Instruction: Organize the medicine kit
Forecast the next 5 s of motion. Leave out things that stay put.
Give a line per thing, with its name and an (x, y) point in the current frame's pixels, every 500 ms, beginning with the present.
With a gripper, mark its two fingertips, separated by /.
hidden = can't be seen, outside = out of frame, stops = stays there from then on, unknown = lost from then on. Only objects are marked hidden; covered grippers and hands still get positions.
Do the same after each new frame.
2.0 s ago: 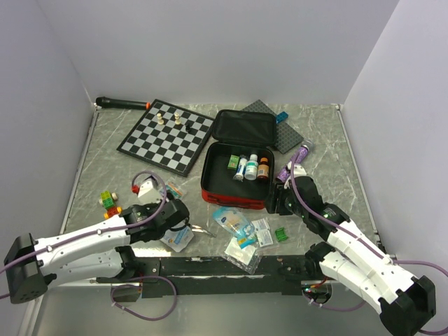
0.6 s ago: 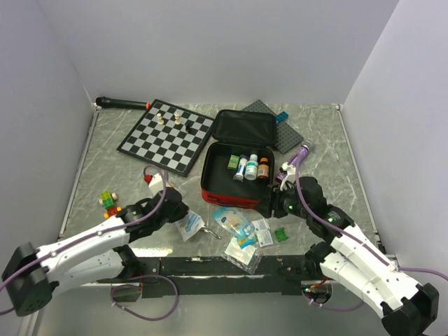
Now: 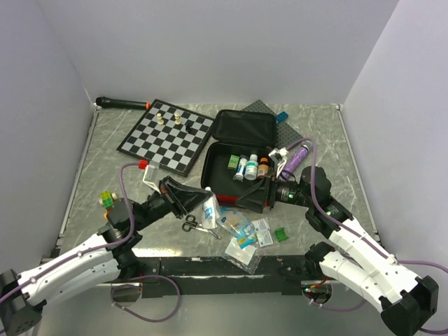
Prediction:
white gauze packet with blue print: (211, 208) (218, 209) (221, 211) (224, 213) (223, 209) (226, 200) (230, 195) (231, 195) (230, 193) (231, 192) (231, 182)
robot's left gripper: (211, 191)/(211, 191) (218, 193)/(218, 193) (228, 195)/(228, 195) (229, 197)/(229, 197) (230, 191)/(225, 199) (208, 163)/(212, 182) (220, 180)/(231, 192) (230, 191)/(233, 194) (227, 193)/(228, 194) (227, 192)/(227, 193) (221, 181)/(229, 193)
robot's right gripper: (235, 201)/(241, 194) (236, 197)/(235, 188) (235, 197)/(228, 189) (233, 208)/(225, 200) (227, 208)/(227, 208) (232, 189)/(232, 189) (240, 191)/(240, 191) (239, 192)/(239, 192) (235, 192)/(252, 182) (236, 189)/(240, 185) (238, 184)/(239, 183)

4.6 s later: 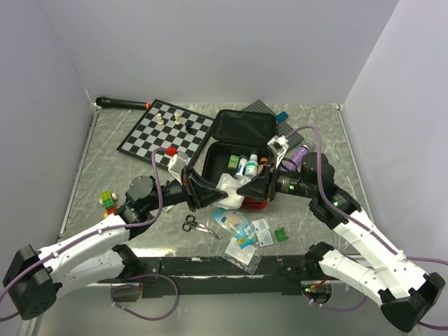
white gauze packet with blue print: (231, 192) (231, 180) (230, 170) (225, 167) (219, 167) (220, 170) (221, 171) (221, 170) stops
robot's left gripper: (227, 192)/(227, 193) (217, 179)/(228, 191) (174, 167)/(197, 165) (167, 176)/(190, 172) (167, 176)/(190, 173) stops
robot's right gripper: (237, 189)/(240, 186) (239, 182)/(240, 181) (236, 170)/(238, 170) (231, 165)/(232, 165) (223, 164)/(225, 165) (220, 162)/(234, 164) (222, 165)/(227, 164) (224, 182)/(227, 182) (220, 173)/(224, 173) (216, 169)/(224, 169) (223, 151)/(229, 151)

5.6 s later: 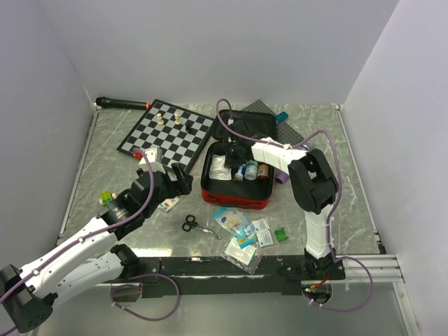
robot's left gripper: (169, 180)/(191, 176) (170, 180)/(192, 177) (169, 180)/(192, 177) (170, 180)/(192, 177) (170, 181)/(192, 178) (170, 181)/(192, 178) (168, 188)/(191, 183) (155, 194)/(173, 184) (170, 204)/(187, 197) (195, 212)/(214, 211) (190, 218)/(208, 217)
robot's right gripper: (225, 166)/(228, 166) (223, 167)/(228, 167) (216, 158)/(227, 158) (221, 160)/(225, 160) (219, 165)/(224, 165) (213, 150)/(224, 150) (236, 174)/(247, 172) (251, 195)/(262, 193) (258, 203)/(269, 201) (255, 208)/(267, 205) (254, 211)/(265, 208)

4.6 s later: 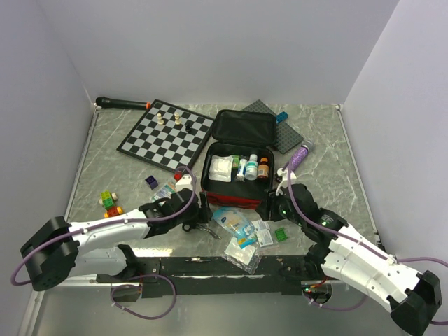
blue and clear pouch: (235, 226) (235, 226) (235, 226) (235, 225) (233, 197) (240, 181) hidden (244, 186) stops
robot's left gripper: (194, 214)/(212, 213) (190, 217)/(208, 216) (185, 214)/(203, 211) (181, 215)/(199, 212) (179, 212)/(197, 208) (179, 210)/(197, 206) (178, 207)/(196, 205) (181, 206)/(199, 204) stops
robot's right gripper: (255, 208)/(267, 205) (250, 215)/(261, 211) (232, 228)/(241, 220) (234, 227)/(237, 225) (234, 201)/(235, 200) (246, 176)/(246, 175) (238, 170)/(240, 168) (241, 189)/(245, 182) (235, 180)/(242, 173) (242, 184)/(248, 180) (245, 191)/(250, 188)

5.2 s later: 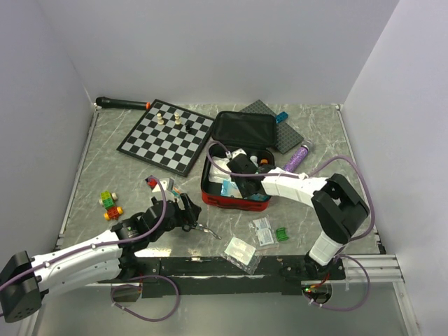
clear bag with white pad: (242, 254) (242, 254) (242, 254) (242, 254) (242, 254) (241, 251) (236, 238) (231, 225) hidden hidden hidden
robot's left gripper: (181, 209)/(200, 208) (182, 209)/(201, 208) (183, 207)/(202, 206) (182, 205)/(201, 203) (181, 204)/(200, 201) (179, 210)/(196, 204) (179, 211)/(196, 204) (173, 207)/(191, 200) (155, 194)/(173, 186) (151, 197)/(168, 187) (152, 201)/(169, 191)
robot's right gripper: (245, 192)/(250, 189) (228, 185)/(233, 182) (238, 194)/(242, 191) (238, 179)/(247, 175) (235, 235)/(241, 228) (235, 252)/(241, 244) (234, 252)/(236, 250) (225, 221)/(226, 220) (228, 183)/(229, 183) (219, 170)/(220, 170) (223, 182)/(223, 181)

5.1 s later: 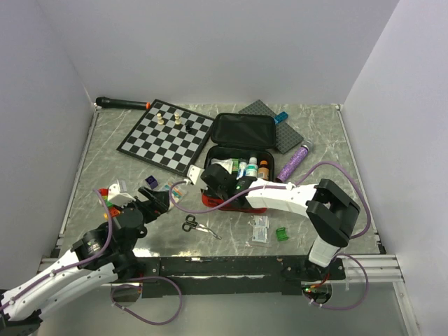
small clear bag of wipe sachets: (260, 230) (260, 230) (260, 230) (260, 230) (260, 230) (260, 230) (260, 230) (260, 230) (253, 215) (238, 197) (230, 198)
robot's left gripper: (152, 201)/(169, 191) (155, 202)/(172, 193) (158, 201)/(176, 192) (161, 199)/(180, 192) (164, 198)/(183, 191) (172, 196)/(192, 191) (175, 199)/(194, 192) (176, 200)/(193, 194) (176, 201)/(193, 194) (178, 197)/(196, 192) (188, 187)/(198, 195)
robot's right gripper: (222, 183)/(223, 181) (213, 171)/(221, 164) (208, 176)/(216, 171) (212, 189)/(218, 184) (217, 182)/(224, 177) (237, 180)/(246, 177) (248, 225)/(259, 221) (253, 229)/(260, 227) (252, 224)/(252, 224) (241, 189)/(241, 189) (231, 192)/(231, 192)

